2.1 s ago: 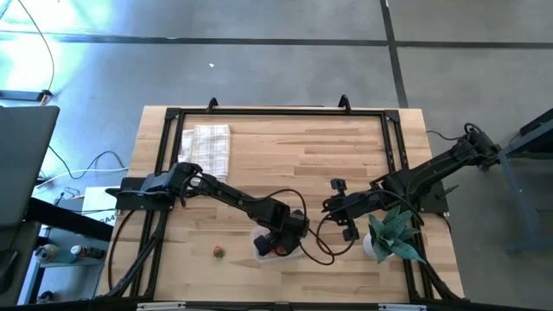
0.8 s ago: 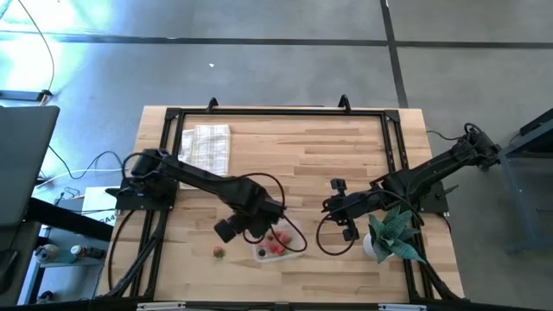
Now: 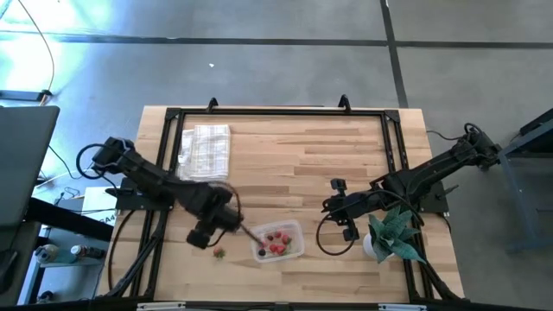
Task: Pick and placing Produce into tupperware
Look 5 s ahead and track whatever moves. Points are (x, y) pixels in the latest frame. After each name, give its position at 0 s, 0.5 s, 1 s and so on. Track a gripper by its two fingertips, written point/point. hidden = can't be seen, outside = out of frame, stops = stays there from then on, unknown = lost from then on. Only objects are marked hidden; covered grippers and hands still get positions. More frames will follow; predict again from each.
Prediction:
robot's left gripper: (217, 219)/(213, 227) (212, 235)/(205, 241) (207, 251)/(199, 253) (216, 245)/(208, 246) (220, 247)/(212, 248) (219, 249)/(212, 251) (222, 250)/(212, 252) (221, 255)/(210, 257) (225, 258)/(213, 260) stops

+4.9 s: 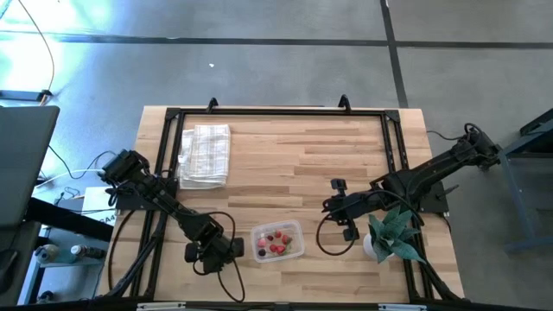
robot's left gripper: (224, 261)/(216, 262) (225, 261)/(216, 261) (231, 259)/(222, 260) (263, 247)/(254, 249) (278, 241)/(270, 244) (278, 241)/(270, 244) (280, 242)/(272, 244) (281, 242)/(273, 245) (281, 242)/(273, 244) (279, 237)/(268, 242) (281, 235)/(268, 240)

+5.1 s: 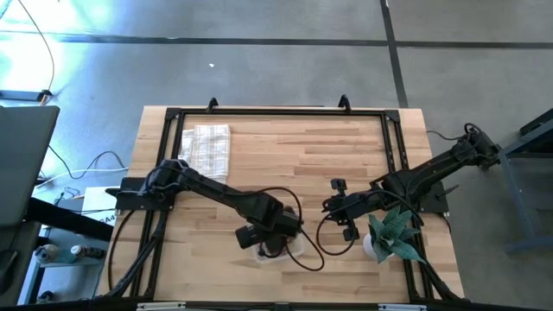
robot's left gripper: (277, 233)/(264, 239) (257, 226)/(245, 233) (255, 208)/(246, 215) (263, 189)/(254, 196) (253, 175)/(249, 184) (249, 161)/(246, 173) (221, 161)/(220, 168) (204, 165)/(204, 167) (186, 157)/(186, 157) (161, 144)/(161, 144) (146, 140)/(146, 140)
robot's right gripper: (324, 219)/(322, 213) (324, 219)/(322, 213) (324, 219)/(322, 213) (324, 219)/(322, 213) (324, 219)/(322, 213) (324, 218)/(321, 213) (312, 220)/(312, 215) (308, 194)/(308, 188) (371, 161)/(370, 159) (409, 143)/(409, 142) (437, 126)/(437, 126)

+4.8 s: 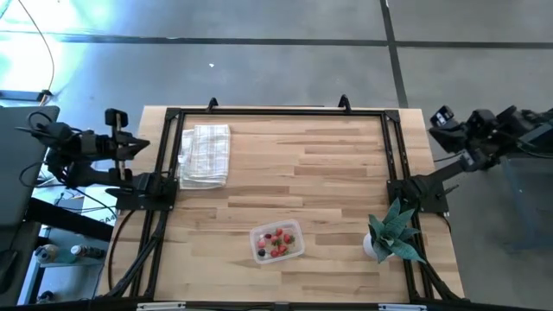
robot's left gripper: (153, 143)/(153, 143) (153, 143)/(153, 144) (181, 160)/(181, 160) (192, 166)/(192, 166) (202, 173)/(202, 173) (208, 177)/(208, 178) (217, 189)/(217, 189) stops
robot's right gripper: (425, 133)/(425, 132) (432, 129)/(432, 129) (389, 168)/(389, 168) (384, 173)/(384, 173) (383, 173)/(383, 173) (377, 177)/(377, 177) (354, 195)/(354, 195) (352, 199)/(352, 199) stops

